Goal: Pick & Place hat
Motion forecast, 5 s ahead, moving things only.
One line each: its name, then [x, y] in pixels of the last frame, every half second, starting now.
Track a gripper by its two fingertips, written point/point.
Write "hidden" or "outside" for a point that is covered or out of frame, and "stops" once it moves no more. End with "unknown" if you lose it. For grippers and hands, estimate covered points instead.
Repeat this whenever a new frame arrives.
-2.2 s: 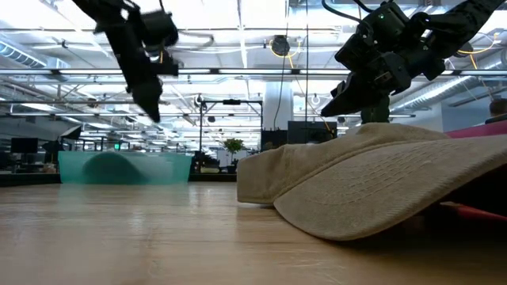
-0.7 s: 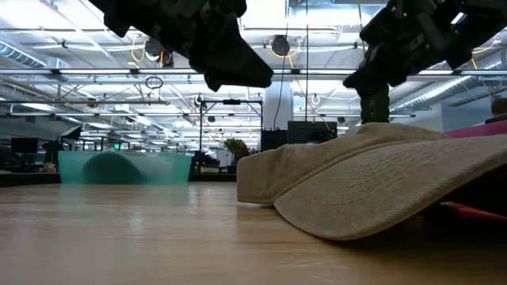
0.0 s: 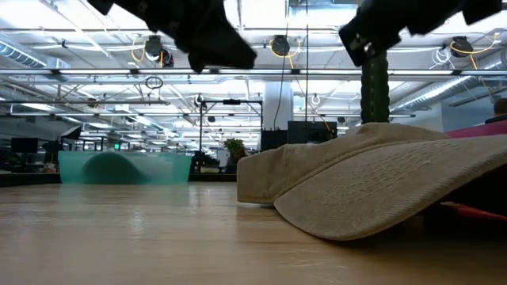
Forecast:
tan baseball cap: [380, 179] [380, 179] [375, 181] [374, 179] [372, 179] [369, 178] [361, 177] [353, 176] [345, 176] [335, 176] [328, 176]
robot's left gripper: [256, 66]/[257, 59] [232, 40]/[231, 28] [214, 23]/[214, 10] [212, 36]/[212, 25] [210, 40]/[209, 29] [209, 41]/[209, 30] [209, 42]/[209, 32] [203, 51]/[203, 42] stops
robot's right gripper: [368, 24]/[352, 39] [405, 94]/[379, 110] [414, 162]/[382, 171] [367, 137]/[365, 138] [377, 126]/[357, 135] [411, 162]/[388, 171] [367, 142]/[363, 144] [341, 125]/[341, 125] [353, 131]/[342, 138] [360, 152]/[351, 156] [322, 106]/[322, 106]

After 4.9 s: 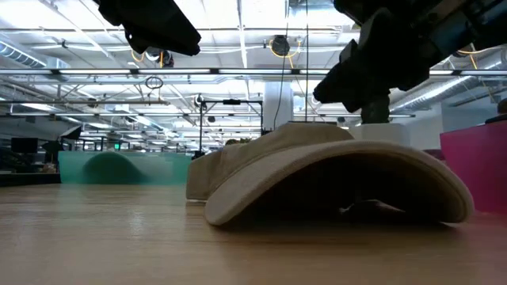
tan baseball cap: [328, 176] [328, 176] [325, 175] [305, 170] [209, 97] [143, 152] [147, 158] [152, 164] [156, 169] stops
robot's left gripper: [202, 52]/[202, 43] [202, 52]/[202, 43] [201, 54]/[201, 45] [201, 54]/[201, 45] [206, 11]/outside [200, 10]/outside [193, 29]/[191, 20] [182, 50]/[180, 43] [192, 85]/[191, 79] [178, 122]/[172, 111] [171, 155]/[164, 154]
robot's right gripper: [324, 108]/[324, 108] [330, 117]/[324, 123] [336, 158]/[323, 164] [324, 154]/[323, 155] [239, 91]/[239, 91] [176, 131]/[176, 131] [184, 139]/[183, 140] [271, 101]/[260, 109] [325, 49]/[315, 57] [345, 30]/[335, 38] [347, 38]/[337, 45]

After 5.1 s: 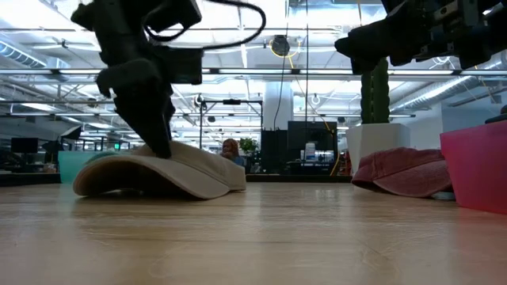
tan baseball cap: [160, 170] [153, 144] [146, 118] [141, 101] [139, 126] [130, 152] [129, 154] [130, 151] stops
robot's left gripper: [170, 159]/[167, 159] [166, 146]/[166, 146] [156, 72]/[156, 72] [142, 92]/[142, 92] [144, 114]/[143, 114] [139, 143]/[138, 143] [138, 145]/[137, 146] [141, 134]/[140, 135] [134, 130]/[131, 136] [136, 128]/[133, 136] [136, 115]/[143, 120]
robot's right gripper: [347, 39]/[337, 46] [347, 40]/[337, 47] [348, 40]/[338, 47] [348, 38]/[338, 46] [351, 51]/[341, 58] [345, 50]/[336, 54] [340, 67]/[333, 69] stops

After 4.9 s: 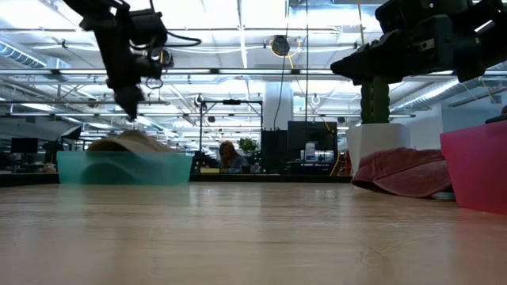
tan baseball cap: [129, 148] [128, 151] [126, 156] [125, 158] [125, 158] [124, 159] [123, 159] [125, 158] stops
robot's left gripper: [132, 111]/[135, 120] [124, 138]/[131, 139] [132, 163]/[135, 163] [144, 127]/[146, 127] [144, 134]/[145, 134] [130, 153]/[132, 154] [127, 158]/[129, 158] [138, 137]/[140, 137] [159, 135]/[160, 135] [142, 144]/[143, 143] [115, 153]/[117, 155]

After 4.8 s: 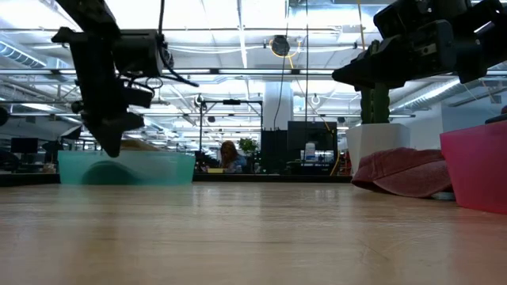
maroon baseball cap: [410, 172] [410, 172] [410, 172] [410, 172] [410, 172] [410, 172] [410, 172] [389, 162] [363, 149] [336, 136] [276, 146]
robot's left gripper: [112, 157]/[113, 158] [116, 151]/[118, 152] [117, 155]/[118, 156] [199, 84]/[200, 83] [233, 97]/[234, 95] [238, 110]/[238, 109] [237, 112]/[238, 110] [235, 120]/[236, 118] [235, 120]/[236, 119] [234, 114]/[235, 113] [232, 71]/[233, 69]
robot's right gripper: [342, 72]/[335, 75] [341, 77]/[334, 80] [344, 81]/[337, 85] [360, 69]/[351, 79] [392, 87]/[383, 97] [457, 107]/[446, 113] [447, 133]/[436, 135] [450, 155]/[442, 154] [440, 153]/[440, 153] [366, 113]/[366, 113] [291, 124]/[291, 124]

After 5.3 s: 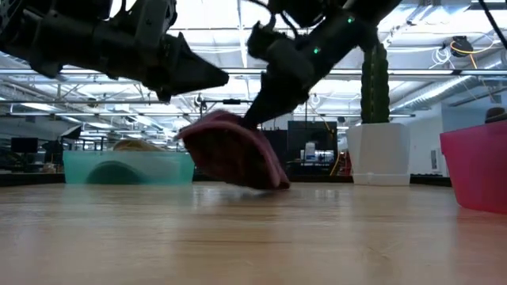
maroon baseball cap: [234, 152] [241, 171] [241, 171] [241, 171] [241, 171] [243, 171] [249, 167] [235, 141] [222, 115] [206, 94] [183, 91]
robot's left gripper: [230, 77]/[230, 76] [225, 92]/[226, 91] [220, 104]/[220, 103] [247, 132]/[244, 133] [253, 135]/[245, 160] [231, 157]/[230, 178] [246, 158]/[251, 170] [246, 145]/[247, 147] [230, 112]/[231, 113] [185, 43]/[185, 44] [157, 28]/[157, 29]
robot's right gripper: [255, 131]/[255, 131] [245, 138]/[246, 139] [289, 81]/[289, 87] [347, 92]/[344, 102] [375, 63]/[367, 76] [381, 63]/[372, 77] [383, 73]/[374, 86] [384, 76]/[375, 88] [386, 81]/[376, 93] [386, 83]/[377, 95] [388, 87]/[378, 98]

